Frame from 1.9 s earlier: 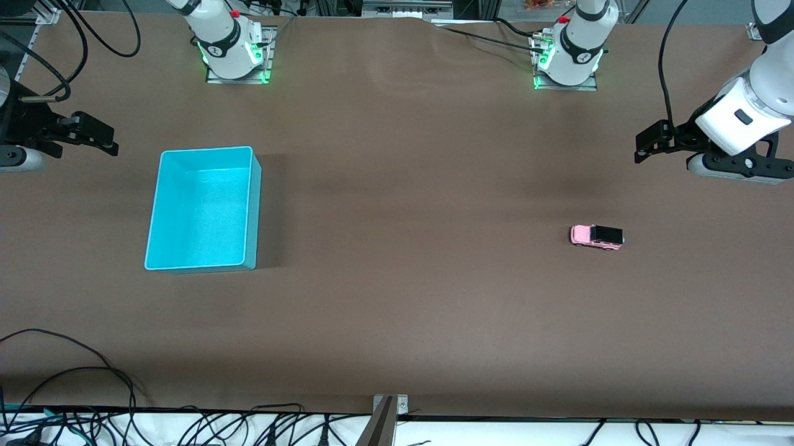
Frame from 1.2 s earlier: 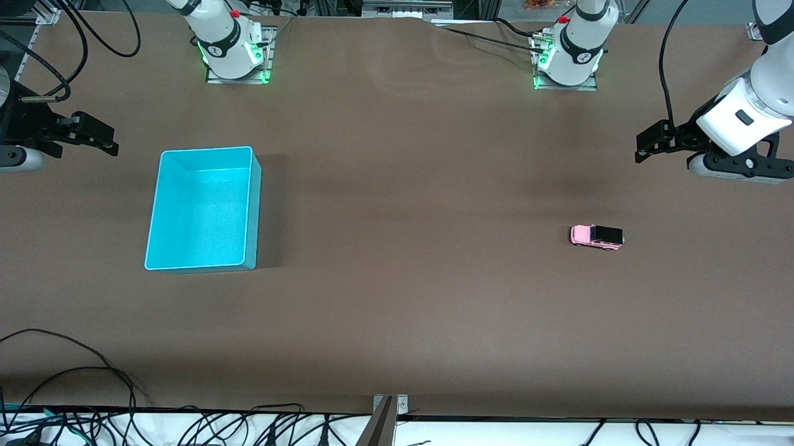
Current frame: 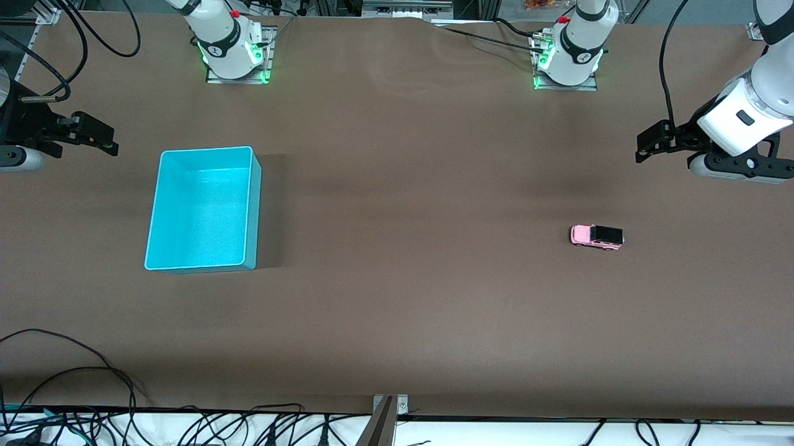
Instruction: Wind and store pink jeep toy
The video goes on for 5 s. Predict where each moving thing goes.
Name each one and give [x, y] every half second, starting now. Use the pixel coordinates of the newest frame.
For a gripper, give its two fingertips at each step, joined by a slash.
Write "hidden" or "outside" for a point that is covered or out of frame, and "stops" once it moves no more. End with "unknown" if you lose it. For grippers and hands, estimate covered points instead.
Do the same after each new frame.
robot's left gripper: [639, 157]/[686, 163] [639, 157]/[686, 163] [639, 157]/[686, 163] [639, 157]/[686, 163] [639, 158]/[686, 163] [639, 158]/[686, 163] [636, 159]/[682, 169] [635, 167]/[674, 190] [644, 171]/[677, 203] [630, 199]/[650, 235] [612, 219]/[623, 253]

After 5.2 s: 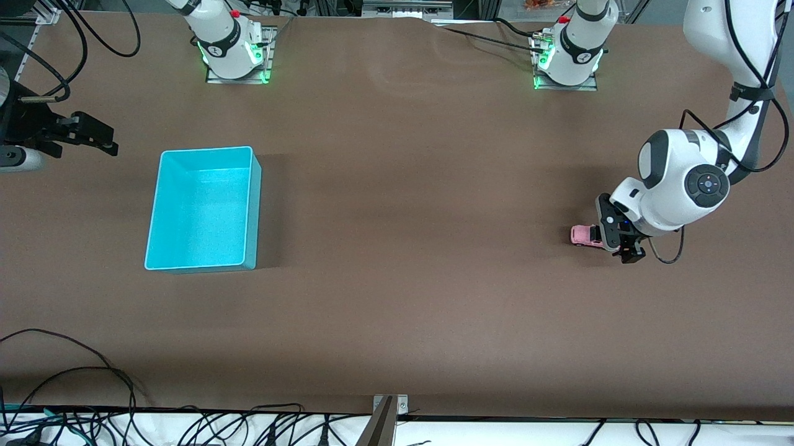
pink toy jeep: [597, 237] [597, 237] [597, 237] [595, 239] [597, 239] [623, 240] [662, 240] [681, 237] [677, 235] [673, 233] [624, 234]
robot's left gripper: [610, 220]/[616, 253] [606, 219]/[608, 250] [602, 223]/[604, 253] [600, 233]/[601, 249] [600, 232]/[601, 248] [624, 232]/[625, 249] [670, 235]/[672, 251] [694, 231]/[697, 247] [705, 228]/[709, 245] [725, 211]/[729, 243] [737, 218]/[746, 252]

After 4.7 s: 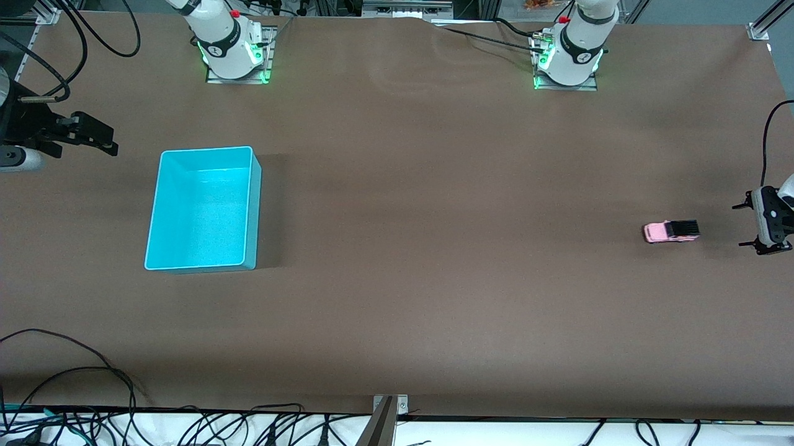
pink toy jeep: [671, 232] [579, 236] [488, 241] [358, 247] [278, 248] stops
robot's left gripper: [735, 210]/[742, 243] [736, 227]/[749, 263] [730, 223]/[747, 262] [718, 217]/[736, 256] [704, 206]/[727, 243] [676, 191]/[709, 221] [634, 166]/[673, 192] [629, 172]/[675, 188] [632, 159]/[678, 167] [639, 156]/[685, 163] [639, 156]/[685, 163]
robot's right gripper: [62, 152]/[113, 150] [62, 152]/[113, 150] [62, 152]/[113, 150] [61, 152]/[112, 150] [56, 148]/[107, 146] [64, 145]/[114, 140] [119, 184]/[157, 155] [200, 228]/[214, 190] [261, 258]/[265, 223] [269, 264]/[271, 231] [275, 258]/[275, 241]

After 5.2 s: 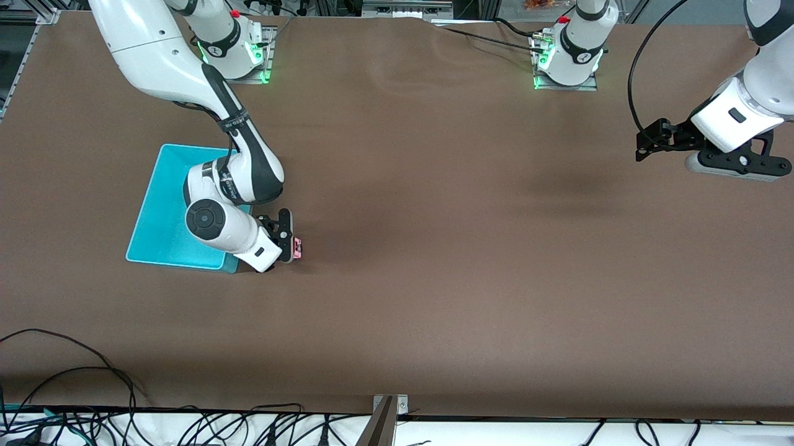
pink toy jeep: [278, 248] [234, 225] [196, 203] [190, 186] [207, 177] [210, 185] [201, 186] stops
robot's right gripper: [275, 259]/[275, 241] [251, 243]/[251, 223] [181, 213]/[183, 192] [186, 191]/[188, 173] [204, 185]/[207, 168] [205, 192]/[208, 176] [194, 203]/[201, 173] [165, 216]/[179, 182] [110, 189]/[146, 162] [85, 143]/[133, 138] [85, 128]/[134, 126]

